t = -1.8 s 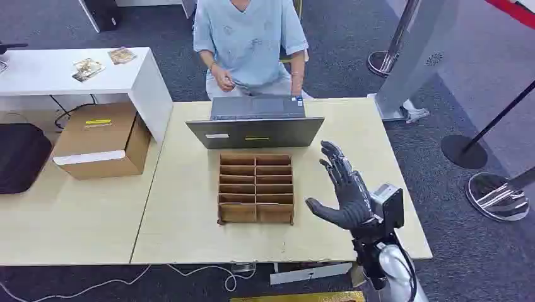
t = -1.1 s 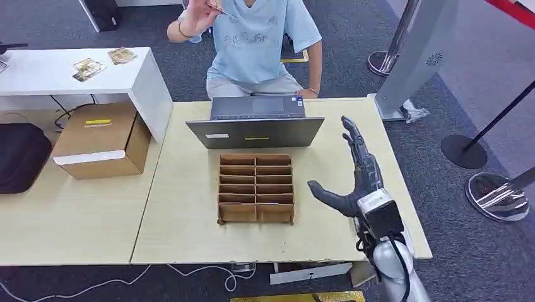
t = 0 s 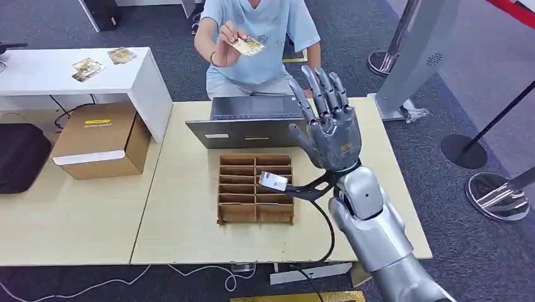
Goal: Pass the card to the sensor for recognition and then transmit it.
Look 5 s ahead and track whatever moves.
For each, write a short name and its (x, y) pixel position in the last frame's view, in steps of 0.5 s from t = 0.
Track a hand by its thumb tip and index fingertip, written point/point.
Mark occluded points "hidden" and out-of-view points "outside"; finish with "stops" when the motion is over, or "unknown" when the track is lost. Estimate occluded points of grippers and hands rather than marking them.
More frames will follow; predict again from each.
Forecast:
gold patterned card: (247, 46) (254, 51) (265, 48) (277, 61) (279, 58) (285, 51) (298, 40) (345, 35) (397, 68) (423, 123) (429, 171)
robot hand: (293, 127)/(292, 82) (278, 94)/(262, 38) (283, 80)/(267, 24) (286, 80)/(271, 26) (285, 64)/(279, 48) (288, 59)/(287, 43) (302, 49)/(305, 34) (356, 38)/(364, 24) (408, 69)/(420, 57) (433, 123)/(443, 113) (440, 170)/(447, 162)
human hand on the left: (234, 43)/(244, 37) (242, 48)/(252, 40) (252, 47)/(262, 38) (265, 58)/(275, 50) (267, 59)/(275, 52) (276, 60)/(278, 46) (280, 55)/(279, 39) (253, 65)/(257, 72) (236, 81)/(239, 89) stops

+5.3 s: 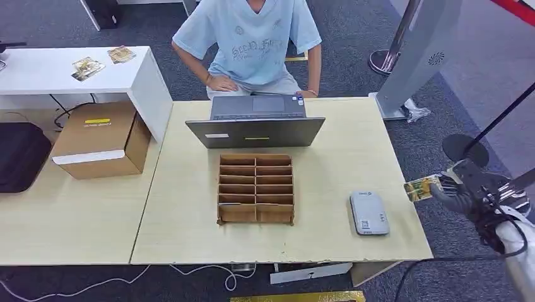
gold patterned card: (423, 188) (421, 218) (420, 215) (408, 217) (384, 217) (374, 213) (372, 207) (371, 201) (369, 176) (351, 124) (311, 80)
robot hand: (433, 188)/(441, 179) (430, 218)/(438, 209) (429, 214)/(438, 206) (417, 216)/(424, 207) (393, 214)/(398, 204) (383, 209)/(387, 199) (381, 204)/(386, 194) (380, 198)/(384, 188) (379, 174)/(385, 165) (361, 125)/(366, 113) (319, 83)/(322, 68)

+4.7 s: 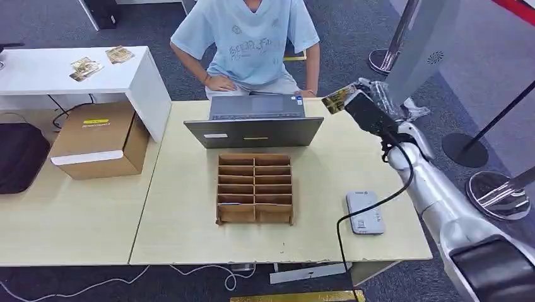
gold patterned card: (339, 99) (293, 67) (263, 66) (262, 65) (268, 64) (270, 65) (269, 67) (228, 49) (139, 25) (121, 52) (121, 55)
robot hand: (349, 103)/(353, 88) (300, 70)/(302, 54) (267, 68)/(265, 53) (264, 68)/(261, 52) (270, 67)/(268, 50) (273, 74)/(271, 36) (284, 77)/(290, 20) (347, 92)/(371, 51) (433, 165)/(434, 135) (462, 245)/(420, 178) (377, 250)/(385, 190)
human hand on the left: (232, 83)/(236, 89) (232, 83)/(236, 89) (242, 69)/(247, 73) (245, 63)/(248, 81) (258, 65)/(264, 79) (262, 67)/(270, 77) (261, 67)/(272, 77) (222, 51)/(229, 56) (140, 24)/(135, 21) (121, 38)/(113, 43) (163, 48)/(157, 54)

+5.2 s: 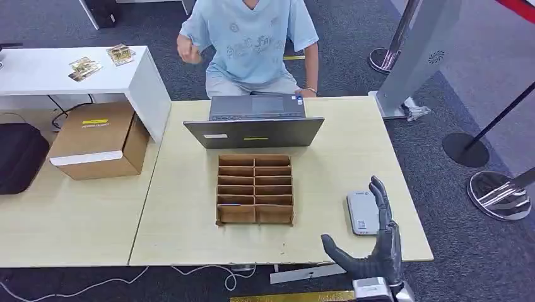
robot hand: (325, 238)/(372, 186) (311, 240)/(341, 190) (303, 237)/(317, 186) (294, 235)/(297, 185) (285, 235)/(285, 188) (275, 235)/(273, 189) (273, 233)/(269, 188) (274, 233)/(270, 190) (274, 228)/(268, 186) (272, 222)/(266, 184) (271, 221)/(265, 180)
human hand on the left: (191, 52)/(186, 58) (233, 89)/(229, 97) stops

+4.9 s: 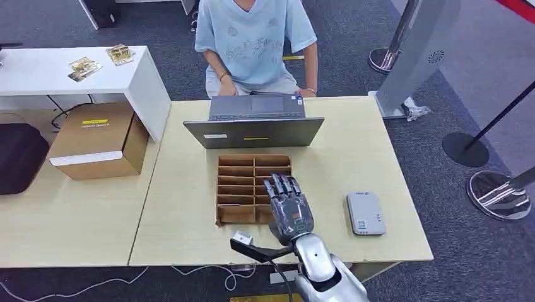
human hand on the left: (234, 89)/(231, 98) (234, 89)/(231, 98) (234, 89)/(231, 98) (234, 89)/(231, 98) (236, 89)/(233, 98) (246, 92)/(243, 99) (255, 98)/(253, 104) stops
human hand on the right: (295, 93)/(297, 99) (295, 93)/(297, 99) (295, 93)/(297, 99) (295, 93)/(297, 99) (294, 93)/(296, 100) (284, 95)/(285, 102) (255, 99)/(257, 105) stops

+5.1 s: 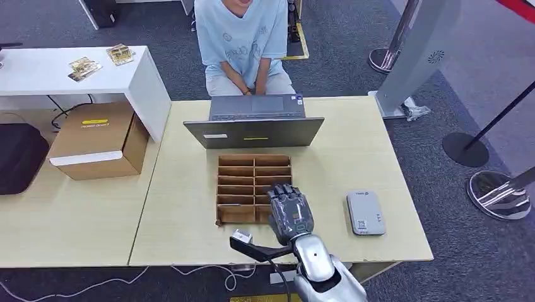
yellow printed card: (268, 204) (268, 209) (267, 208) (265, 206) (267, 200) (270, 190) (275, 182) (276, 167) (273, 141) (266, 113) (258, 96)
robot hand: (272, 217)/(270, 193) (272, 213)/(270, 200) (273, 212)/(271, 201) (271, 210)/(270, 200) (271, 204)/(271, 194) (274, 195)/(275, 185) (279, 190)/(280, 180) (279, 178)/(281, 167) (276, 151)/(278, 140) (269, 122)/(270, 111) (262, 103)/(262, 92)

